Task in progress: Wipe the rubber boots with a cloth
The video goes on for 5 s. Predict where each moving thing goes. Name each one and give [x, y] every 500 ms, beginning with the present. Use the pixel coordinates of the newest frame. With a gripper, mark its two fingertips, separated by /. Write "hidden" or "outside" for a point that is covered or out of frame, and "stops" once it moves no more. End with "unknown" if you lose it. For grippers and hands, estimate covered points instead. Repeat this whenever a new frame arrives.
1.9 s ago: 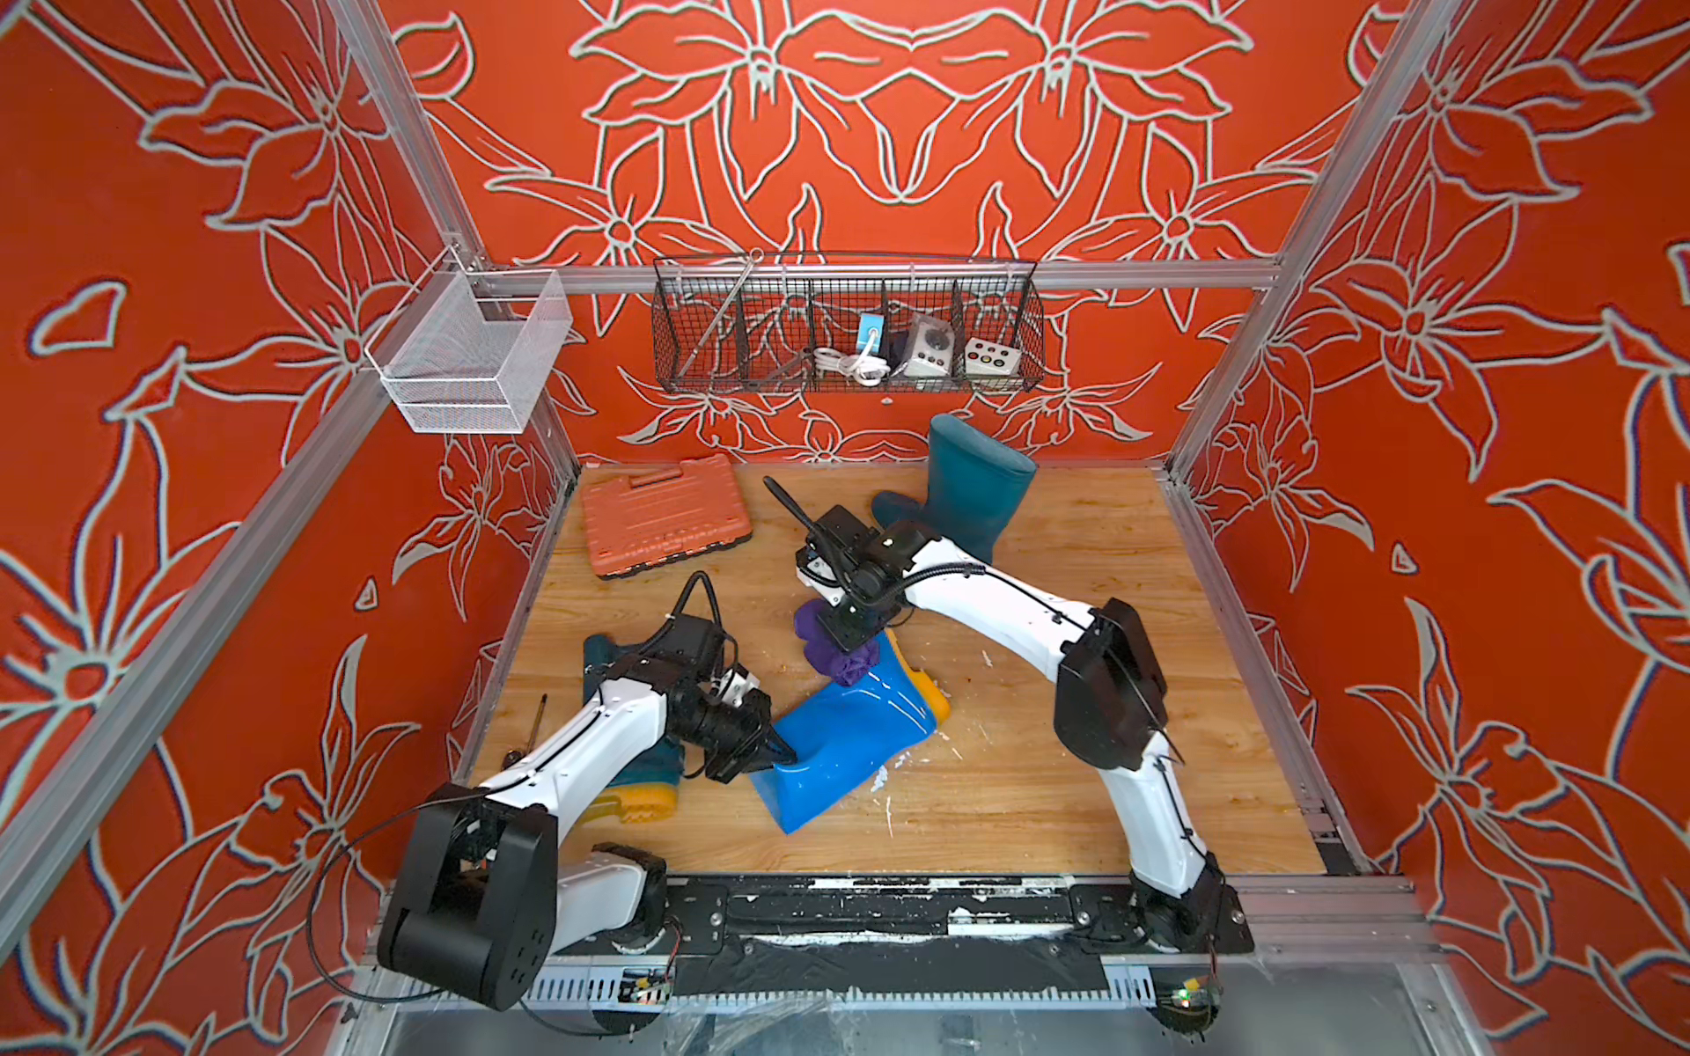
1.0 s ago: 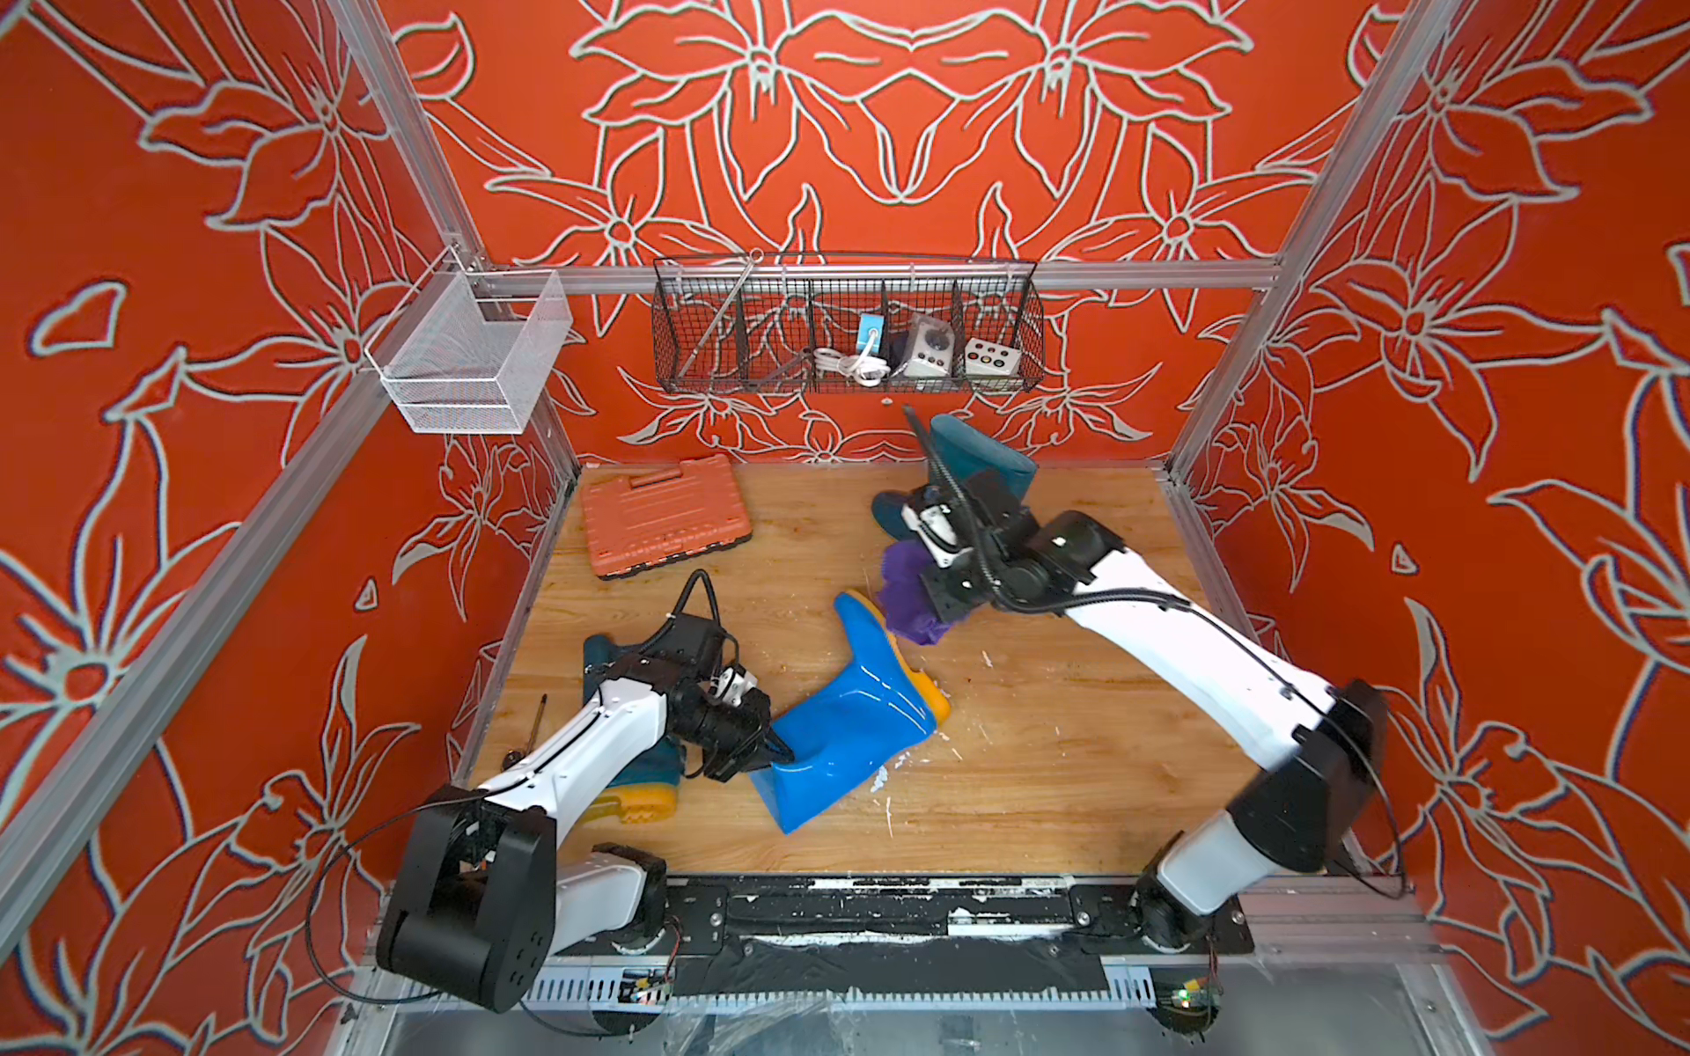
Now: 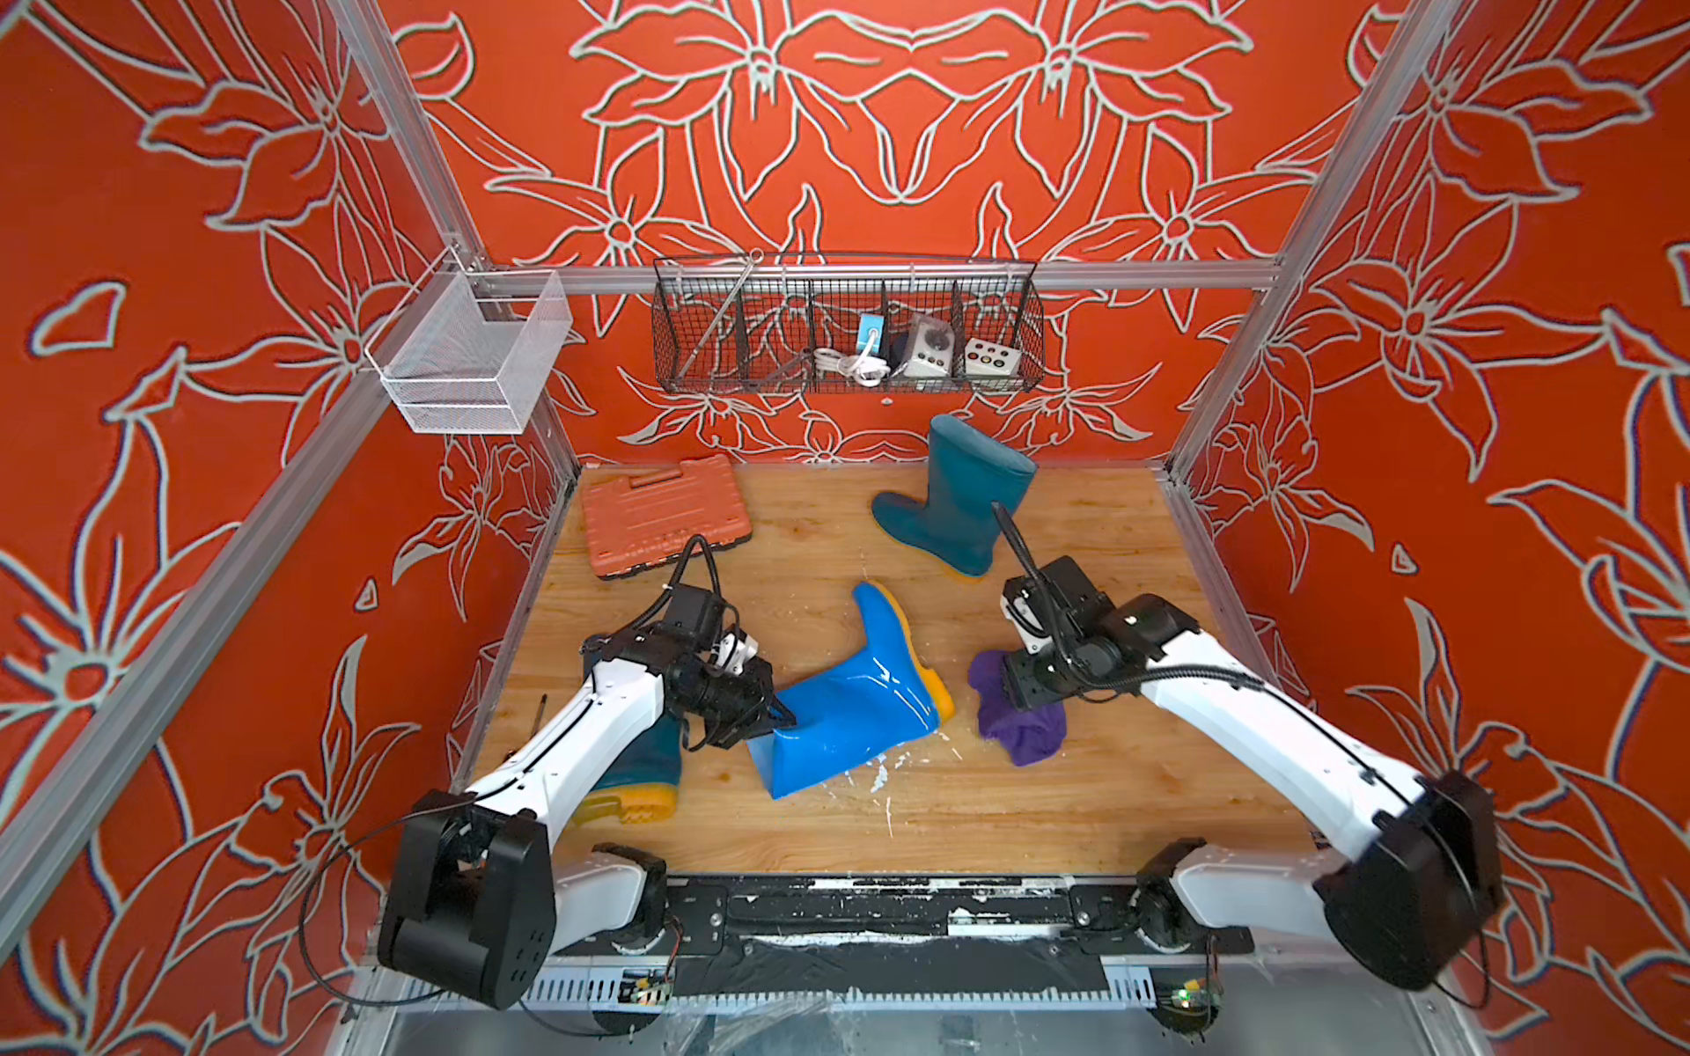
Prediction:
blue rubber boot: [853, 702] [854, 693] [855, 684] [848, 657] [840, 636] [816, 621] [822, 569] [832, 538] [834, 534] [833, 527] [848, 512]
left gripper: [795, 718]/[782, 734] [796, 698]/[783, 715] [798, 678]/[784, 697] [813, 612]/[795, 631] [829, 578]/[808, 599] [818, 556]/[795, 577] [823, 507]/[802, 530] [831, 472]/[810, 496] [830, 470]/[809, 494] [832, 464]/[811, 488] [847, 435]/[824, 465]
right gripper: [1009, 684]/[1022, 700] [1014, 684]/[1029, 706] [1019, 684]/[1035, 713] [935, 686]/[953, 713] [906, 684]/[927, 710] [868, 649]/[889, 673] [859, 584]/[878, 608] [874, 570]/[892, 593] [900, 566]/[918, 590] [914, 568]/[933, 592] [919, 570]/[940, 596]

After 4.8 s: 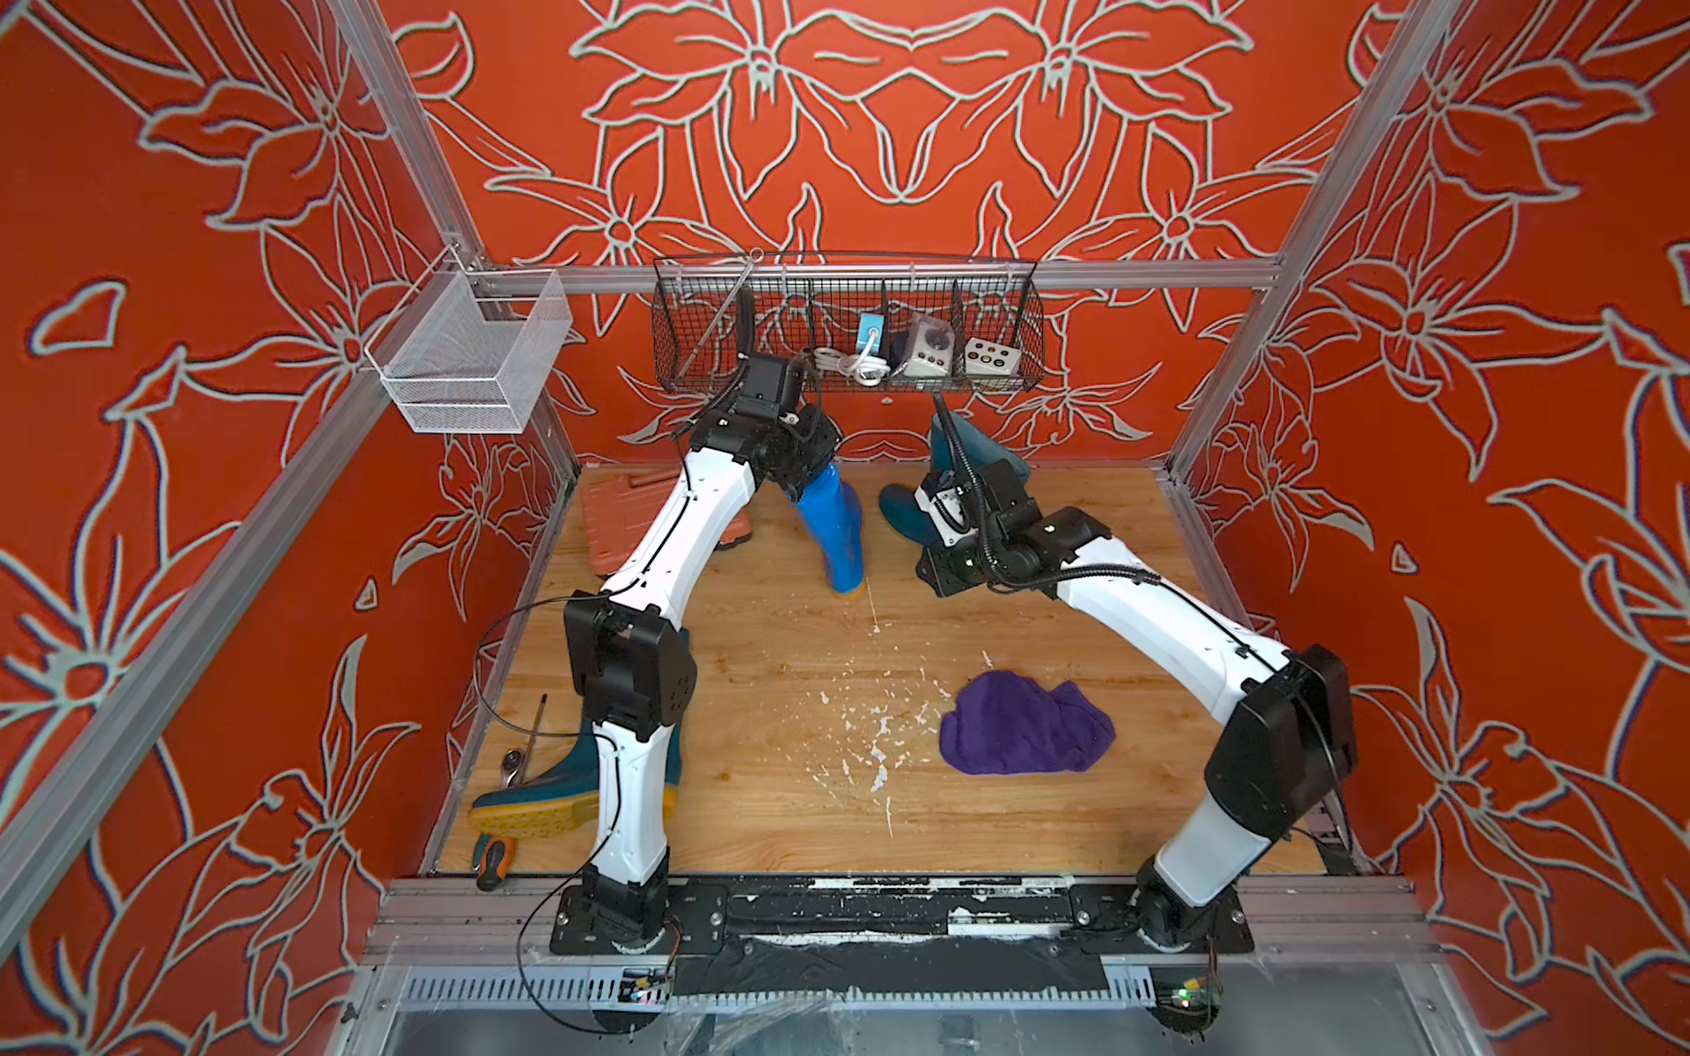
teal rubber boot with yellow sole: [613, 742] [613, 742] [613, 742] [613, 742] [614, 742] [623, 742] [649, 746] [685, 752] [771, 765] [784, 763] [798, 759]
purple cloth: [1024, 723] [1024, 723] [1024, 723] [1024, 723] [1024, 723] [1022, 718] [1021, 708] [1023, 698] [1049, 687] [1025, 686] [984, 683]
left gripper: [835, 459]/[813, 483] [814, 434]/[792, 464] [730, 470]/[712, 496] [700, 623]/[671, 648] [700, 639]/[672, 652] [705, 636]/[678, 652] [739, 662]/[712, 674] [785, 693]/[757, 702] [891, 744]/[867, 762] [773, 708]/[743, 726] [731, 747]/[700, 774]
right gripper: [919, 570]/[937, 594] [927, 579]/[948, 606] [953, 613]/[976, 642] [1003, 722]/[1035, 747] [1000, 731]/[1037, 748] [1013, 726]/[1033, 737] [1024, 714]/[1041, 726] [1036, 701]/[1052, 715] [1062, 692]/[1076, 708] [1035, 690]/[1049, 705] [997, 690]/[1012, 703]

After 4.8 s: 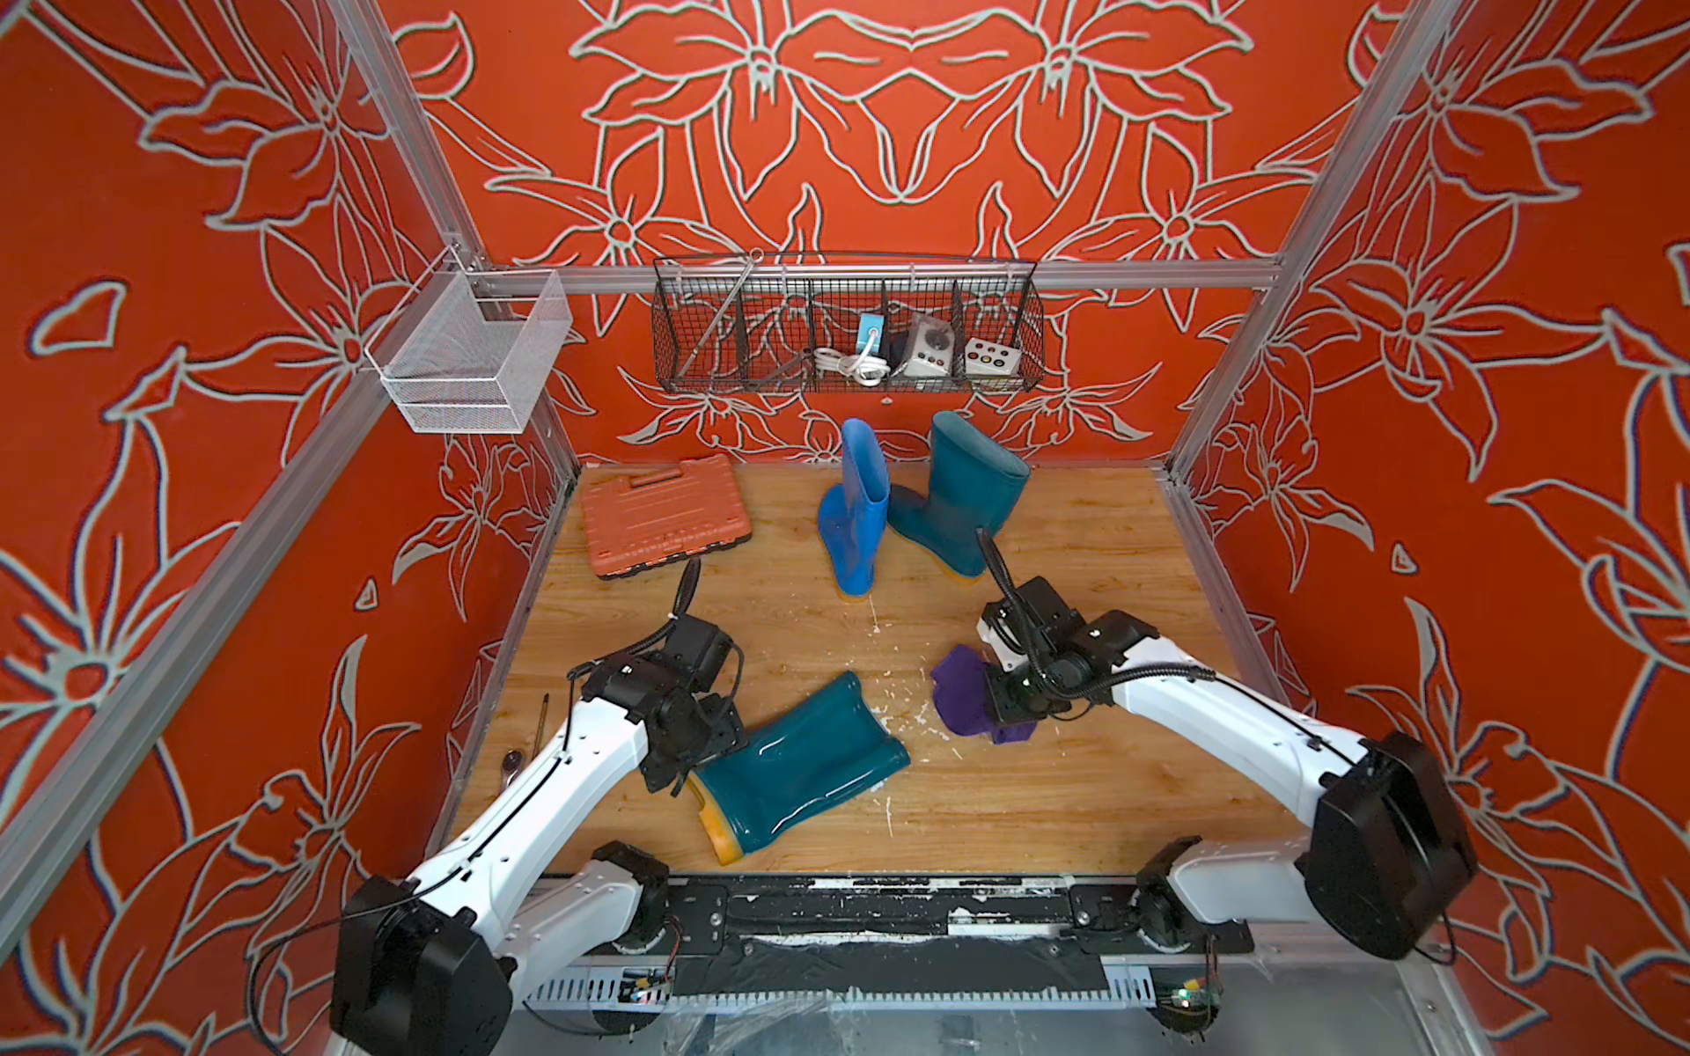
teal rubber boot with yellow sole: [784, 763] [824, 752] [885, 733] [898, 729] [898, 729] [898, 729] [898, 728] [900, 724] stops
purple cloth: [982, 694] [988, 660] [979, 625] [885, 687] [923, 693] [896, 696] [902, 688] [923, 671] [910, 695] [941, 686] [943, 690]
left gripper: [723, 747]/[692, 774] [745, 747]/[716, 776] [817, 697]/[790, 726] [824, 713]/[806, 740] [827, 715]/[808, 742] [827, 715]/[808, 742] [827, 715]/[808, 742] [827, 715]/[808, 742] [834, 705]/[817, 733] stops
right gripper: [993, 697]/[1009, 710] [1006, 676]/[1019, 689] [991, 643]/[1004, 658] [892, 693]/[908, 706] [939, 697]/[955, 710] [881, 695]/[897, 706] [885, 684]/[901, 697] [916, 673]/[931, 686] [903, 701]/[919, 714] [969, 689]/[984, 702] [974, 694]/[990, 707]

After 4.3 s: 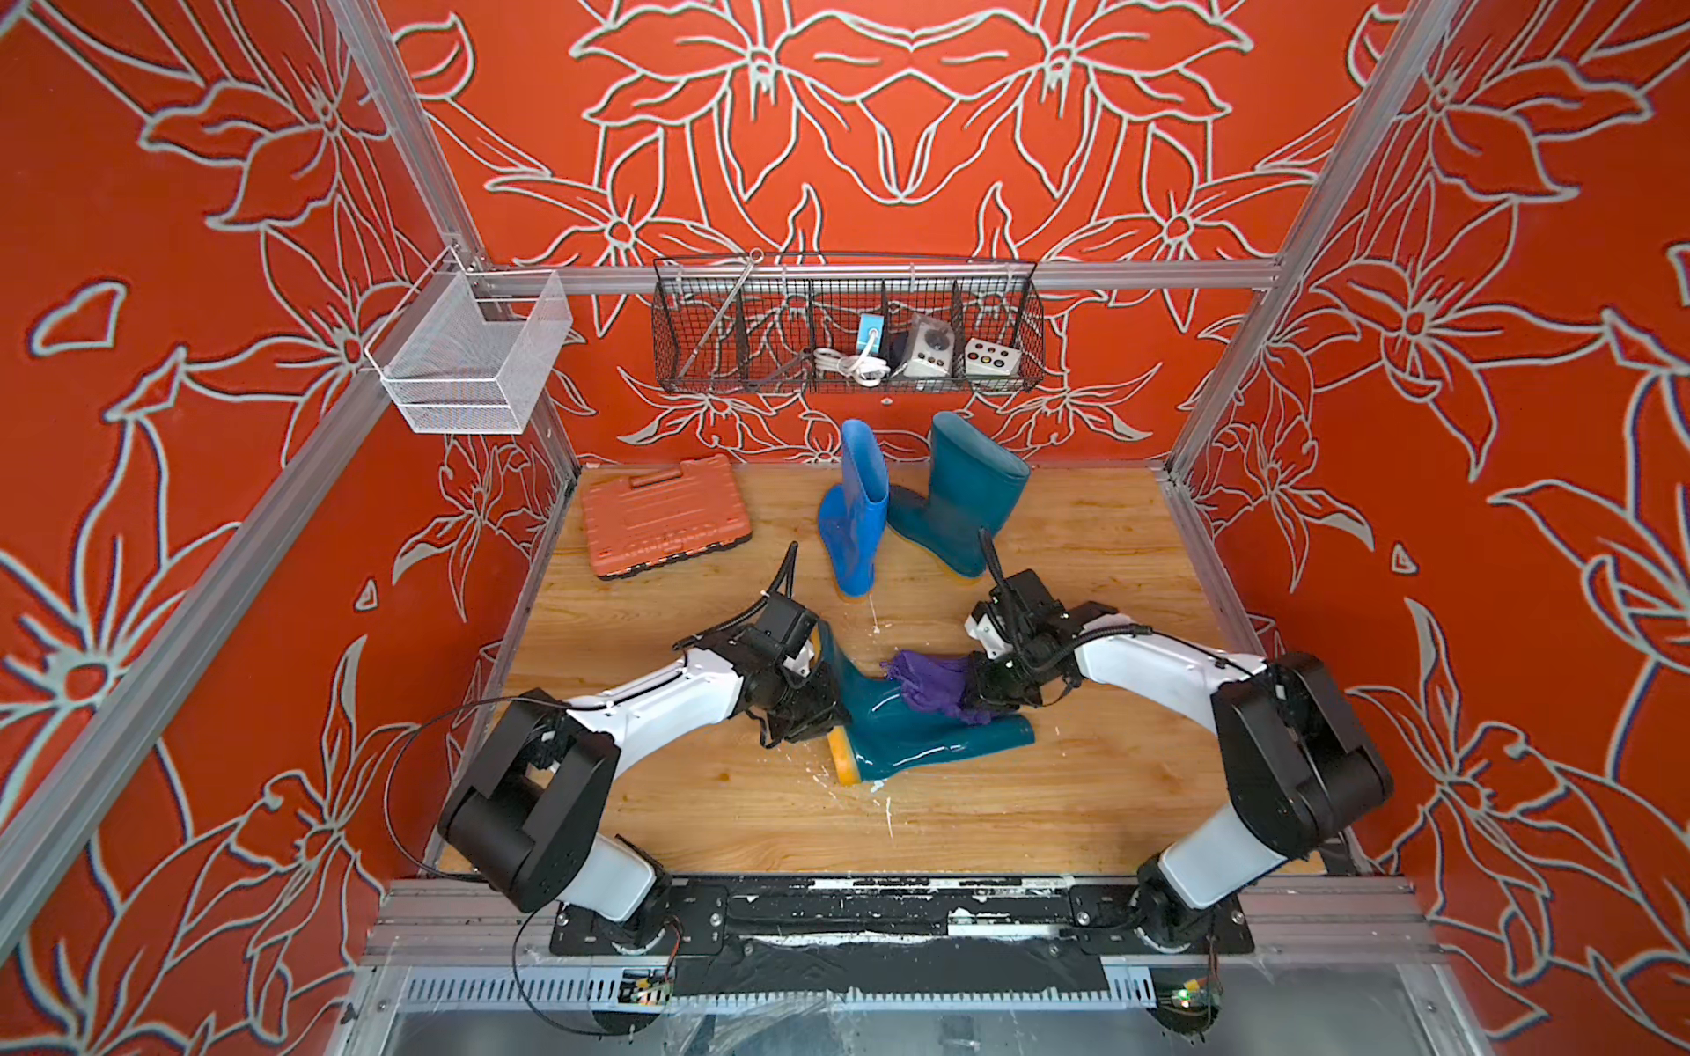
purple cloth: [940, 684] [942, 688] [944, 693] [945, 697] [926, 722] [907, 748] [929, 752] [954, 742] [960, 739] [968, 705] [902, 697]
right gripper: [967, 686]/[982, 700] [972, 692]/[988, 705] [977, 697]/[993, 710] [982, 702]/[998, 715] [951, 731]/[967, 744] [919, 759]/[935, 772] [941, 767]/[956, 780] [972, 749]/[988, 762] [960, 731]/[976, 744] [955, 688]/[970, 701] [886, 686]/[902, 697]

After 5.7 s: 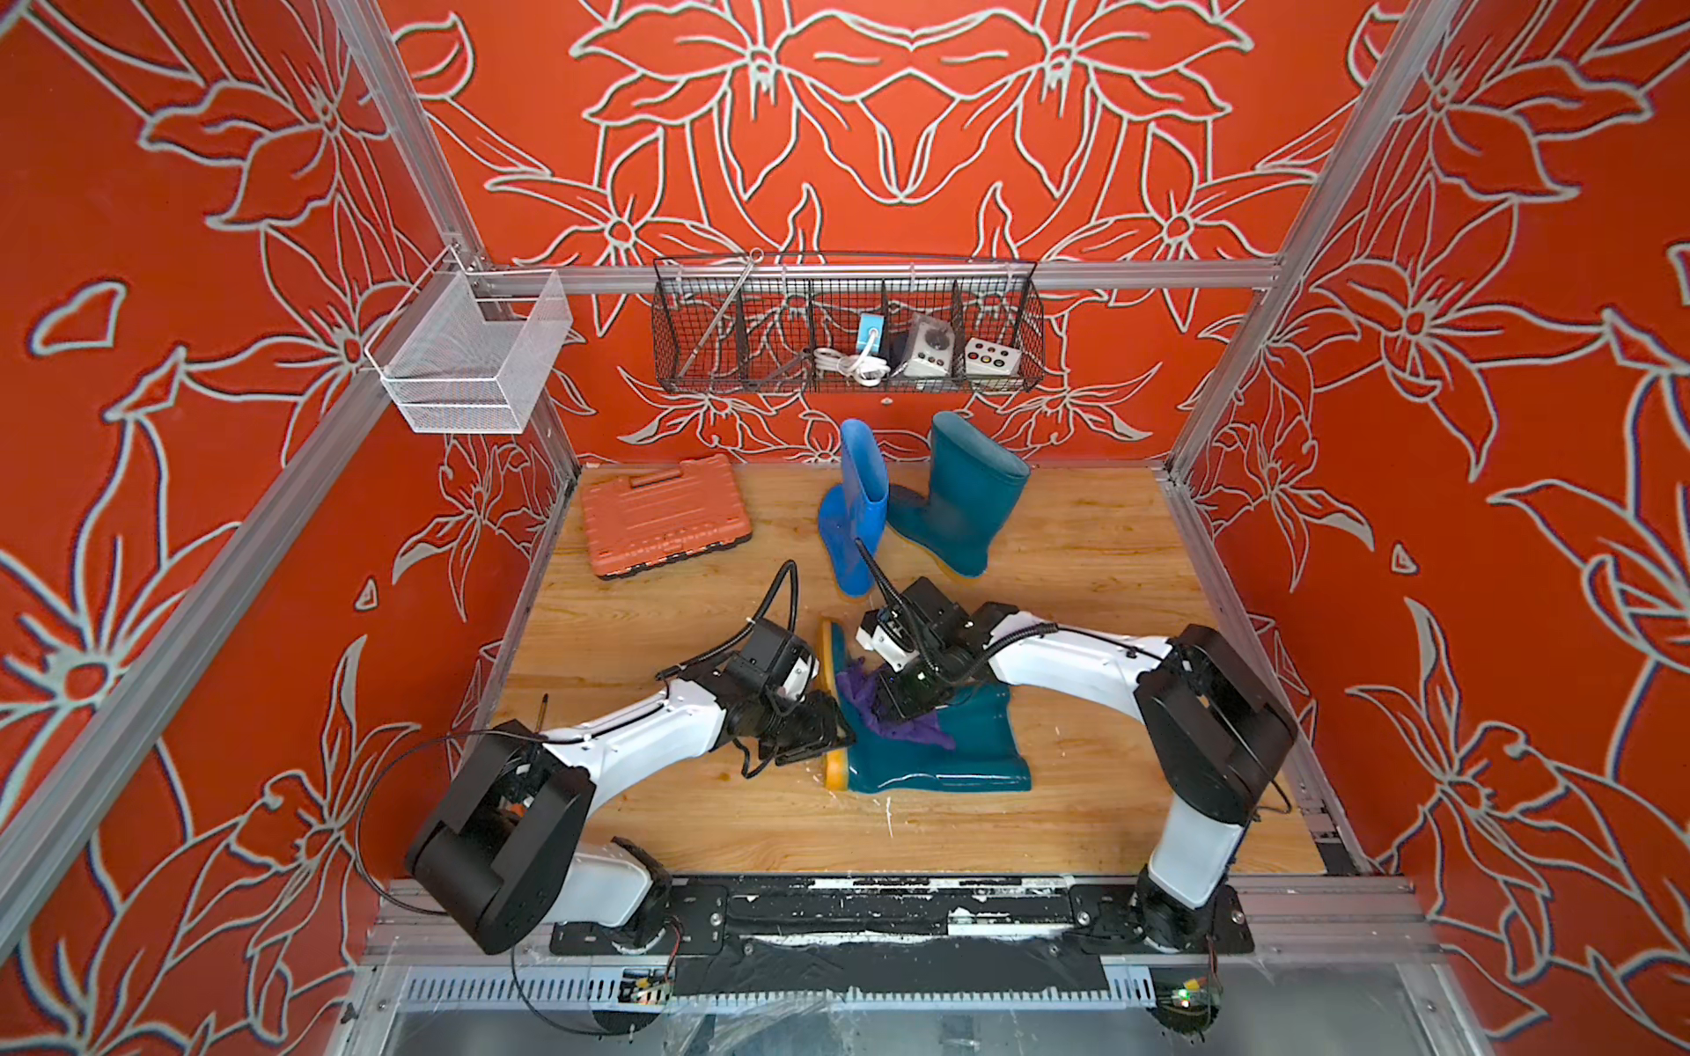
teal rubber boot with yellow sole: [914, 723] [919, 727] [922, 743] [921, 756] [919, 752] [919, 776] [925, 761] [932, 746] [937, 732] [936, 724] [935, 716]
purple cloth: [892, 700] [891, 675] [874, 668] [872, 676] [872, 664] [900, 710] [922, 699] [944, 688] [959, 674] [949, 652] [939, 629]
left gripper: [845, 729]/[829, 750] [845, 723]/[829, 746] [848, 728]/[829, 749] [847, 736]/[826, 757] [842, 737]/[823, 757] [840, 750]/[821, 768] [847, 730]/[829, 751] [855, 710]/[836, 734] stops
right gripper: [877, 697]/[892, 710] [882, 672]/[898, 686] [871, 670]/[887, 683] [877, 691]/[893, 704] [873, 666]/[889, 679] [906, 721]/[922, 734] [927, 711]/[943, 724] [949, 702]/[965, 715] [964, 688]/[980, 701] [949, 658]/[965, 671] [935, 627]/[951, 641]

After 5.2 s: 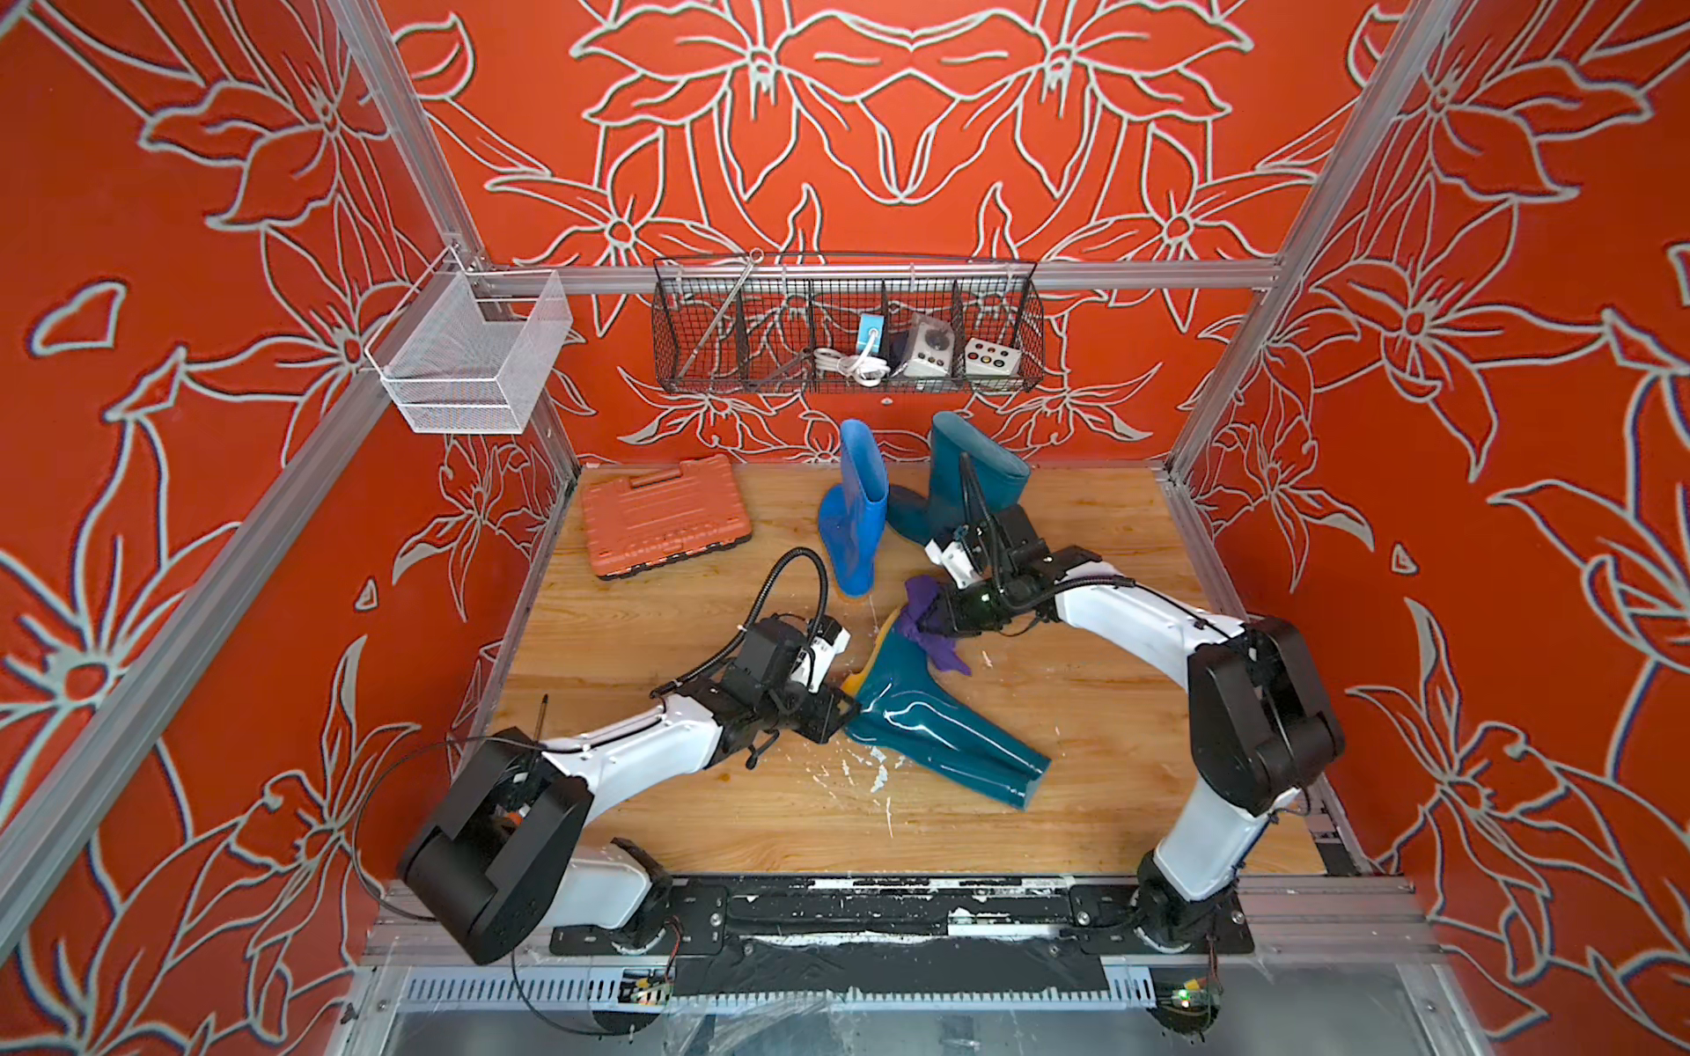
teal rubber boot with yellow sole: [935, 713] [931, 728] [928, 744] [925, 742] [923, 732] [920, 741] [885, 709] [877, 700] stops
purple cloth: [935, 620] [910, 644] [884, 668] [893, 665] [925, 645] [896, 686] [1021, 672] [1060, 689] [1068, 715] [1072, 733] [1072, 737]
left gripper: [855, 708]/[835, 731] [849, 716]/[827, 740] [843, 724]/[820, 748] [842, 723]/[819, 747] [839, 719]/[817, 744] [837, 720]/[816, 746] [810, 710]/[799, 741] [866, 741]/[843, 771] [930, 760]/[902, 791] [975, 756]/[949, 787] [988, 737]/[967, 768]
right gripper: [929, 615]/[945, 628] [901, 645]/[917, 658] [872, 675]/[888, 688] [882, 668]/[898, 681] [926, 640]/[942, 654] [892, 688]/[908, 701] [1018, 658]/[1031, 674] [1060, 670]/[1073, 686] [1066, 697]/[1079, 713] [1069, 714]/[1083, 730] [1069, 715]/[1083, 731]

